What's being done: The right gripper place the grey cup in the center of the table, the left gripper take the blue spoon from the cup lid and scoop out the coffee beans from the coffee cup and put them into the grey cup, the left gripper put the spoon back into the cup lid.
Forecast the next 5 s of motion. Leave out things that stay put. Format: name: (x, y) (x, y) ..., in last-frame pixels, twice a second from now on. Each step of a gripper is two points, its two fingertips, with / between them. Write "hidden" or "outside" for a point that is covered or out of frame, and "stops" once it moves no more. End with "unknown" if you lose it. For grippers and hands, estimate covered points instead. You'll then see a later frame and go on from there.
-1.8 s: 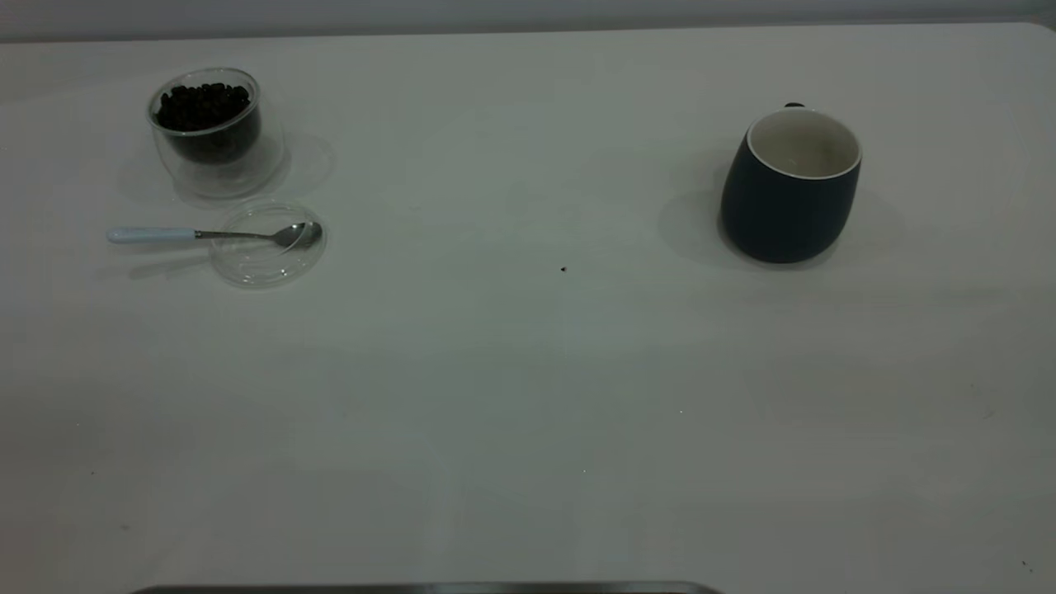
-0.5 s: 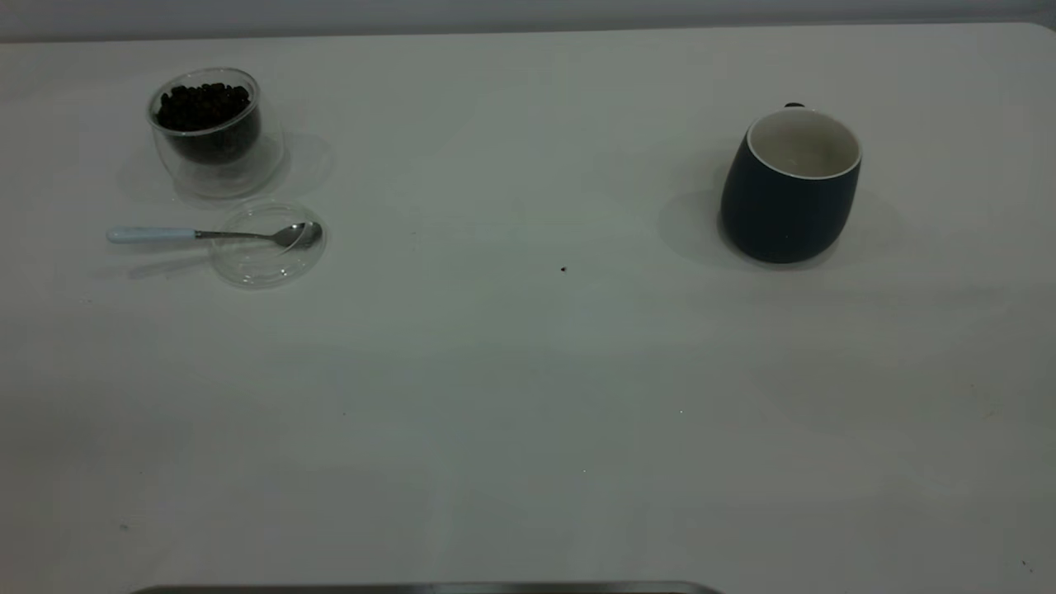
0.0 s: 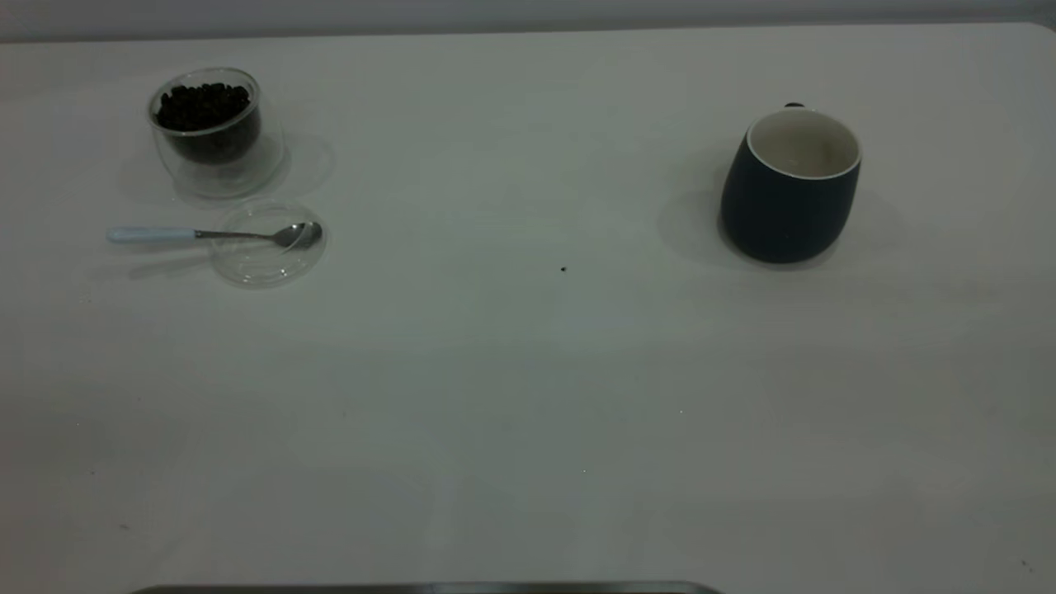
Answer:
dark grey cup: (790, 183) (790, 183) (790, 183) (788, 183) (729, 181) (669, 179) (616, 178) (568, 177) (531, 177) stops
right gripper: outside outside outside (1010, 162)/(1031, 169) (885, 174)/(902, 187) (761, 185)/(773, 205) (696, 191)/(706, 214) outside outside outside outside

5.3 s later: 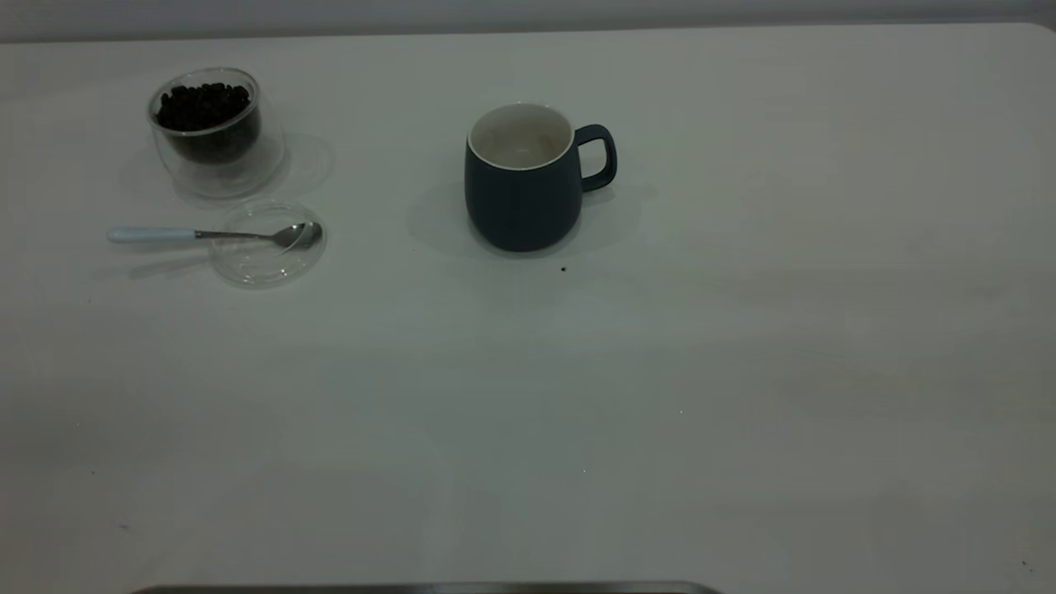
left gripper: outside outside outside outside outside outside outside outside (97, 193)/(74, 236) (142, 195)/(130, 242) (154, 196)/(145, 244)

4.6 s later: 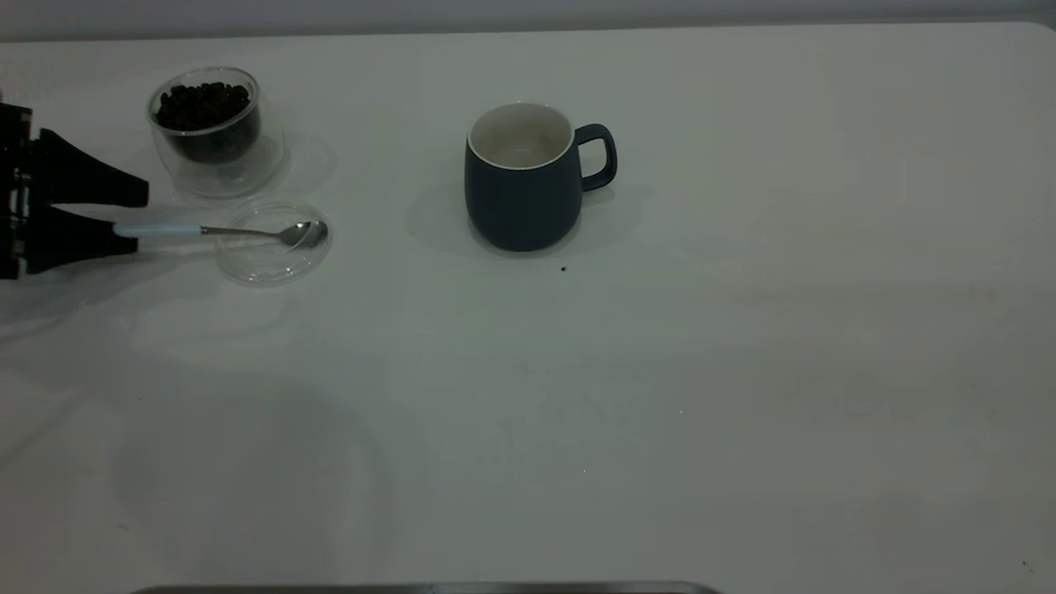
blue-handled spoon: (223, 233) (223, 233) (223, 233) (223, 232) (223, 225) (157, 179) (101, 40) (98, 28) (138, 59) (138, 84) (130, 108)
left gripper: (147, 195)/(137, 243) (155, 196)/(146, 244) (162, 198)/(155, 246) (163, 202)/(158, 239) (159, 209)/(156, 226) (89, 152)/(83, 167) outside (20, 0)/(15, 8) (73, 28)/(68, 37) (82, 54)/(74, 66) (80, 79)/(69, 93)

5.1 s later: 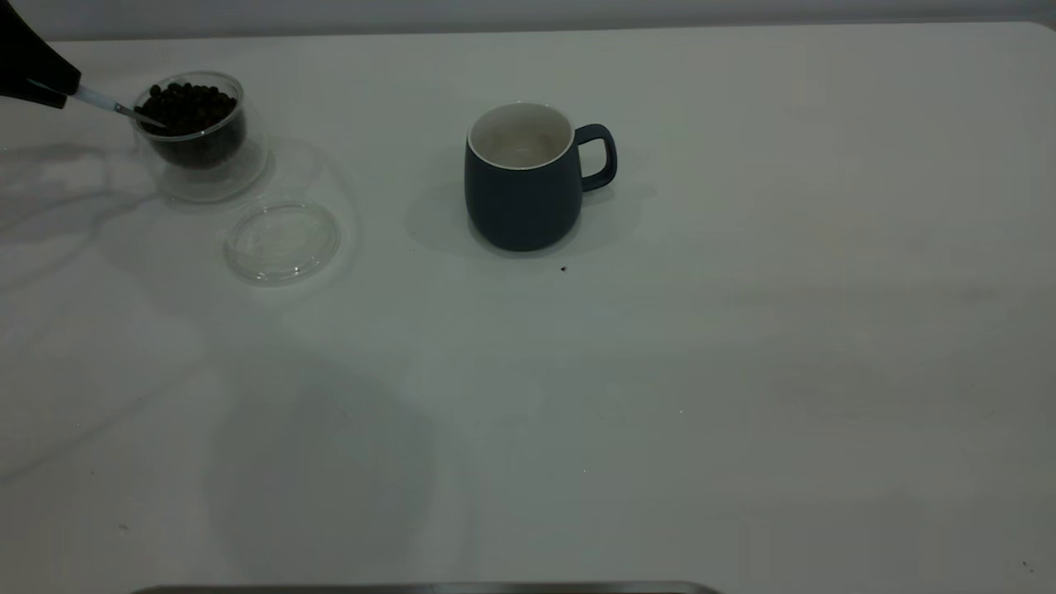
blue-handled spoon: (129, 112) (112, 101) (95, 90) (93, 91) (96, 95) (99, 99) (96, 101) (108, 93) (102, 54) (186, 38) (304, 46)
left gripper: (79, 83)/(68, 97) (53, 71)/(44, 86) (28, 59)/(21, 75) (25, 64)/(20, 81) (30, 75)/(27, 92) (34, 85)/(34, 104) (33, 86)/(33, 104) (46, 78)/(46, 98) (32, 37)/(32, 56) (118, 19)/(117, 36) (240, 21)/(235, 38)

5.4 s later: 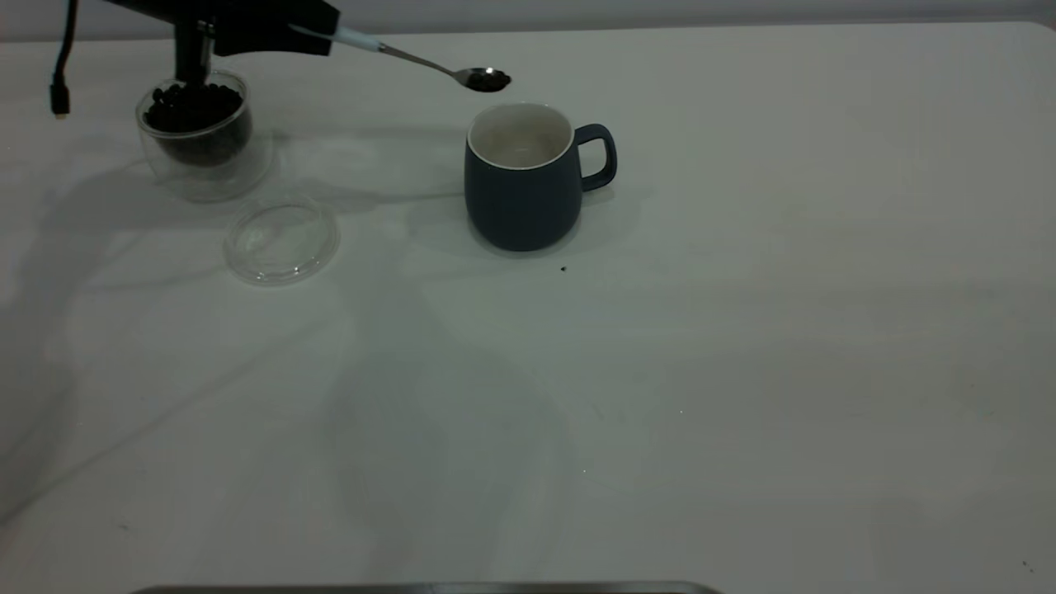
blue-handled spoon: (401, 56) (439, 56) (446, 56) (432, 54) (373, 43) (312, 36) (199, 112) (146, 182) (173, 218) (204, 217) (245, 216)
left gripper: (338, 25)/(330, 43) (376, 23)/(368, 43) (381, 26)/(373, 41) (375, 28)/(367, 42) (309, 18)/(303, 33) (241, 11)/(236, 26) (124, 92)/(120, 111) (71, 164)/(68, 185) (102, 201)/(100, 220) (139, 199)/(136, 217) (184, 196)/(179, 213)

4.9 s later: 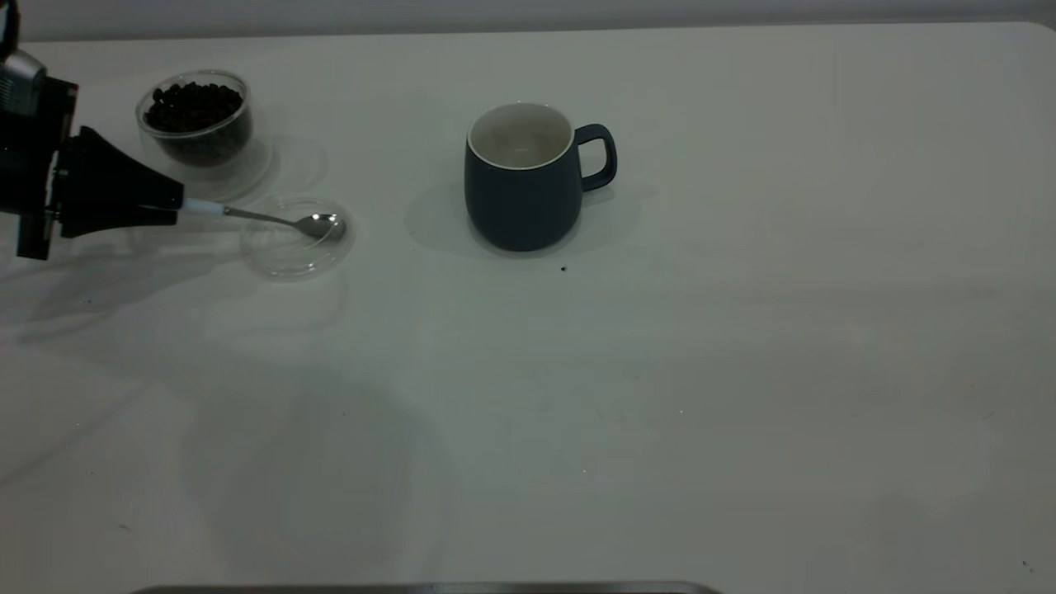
left gripper: (183, 196)/(178, 213) (190, 193)/(185, 212) (194, 192)/(178, 221) (183, 203)/(155, 229) outside outside outside outside outside outside outside

